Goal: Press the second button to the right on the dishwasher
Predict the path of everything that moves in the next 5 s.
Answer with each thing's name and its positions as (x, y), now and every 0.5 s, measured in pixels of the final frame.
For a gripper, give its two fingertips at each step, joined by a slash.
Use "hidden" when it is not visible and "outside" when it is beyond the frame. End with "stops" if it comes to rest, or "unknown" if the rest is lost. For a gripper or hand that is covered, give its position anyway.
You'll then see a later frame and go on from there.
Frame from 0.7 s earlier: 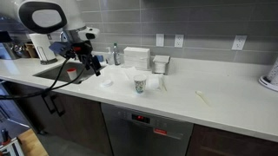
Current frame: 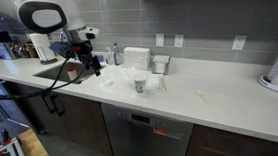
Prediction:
gripper: (99, 75)/(89, 70) (99, 75)/(89, 70) (99, 76)/(90, 71) (116, 93)/(106, 83) (122, 110)/(114, 97) (129, 117)/(126, 108) (139, 115)/(139, 115) (141, 121)/(141, 120) (141, 121)/(141, 120) (141, 125)/(141, 125) (146, 123)/(146, 123)

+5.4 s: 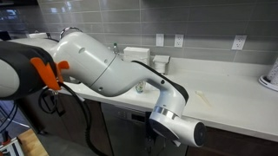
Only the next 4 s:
gripper: (148, 122)/(148, 122) (149, 122)/(149, 121) (151, 122)/(151, 122) (151, 122)/(151, 122) (150, 122)/(150, 122) (154, 122)/(154, 122) (160, 126)/(160, 123) (157, 133)/(155, 118) (147, 126)/(139, 107)

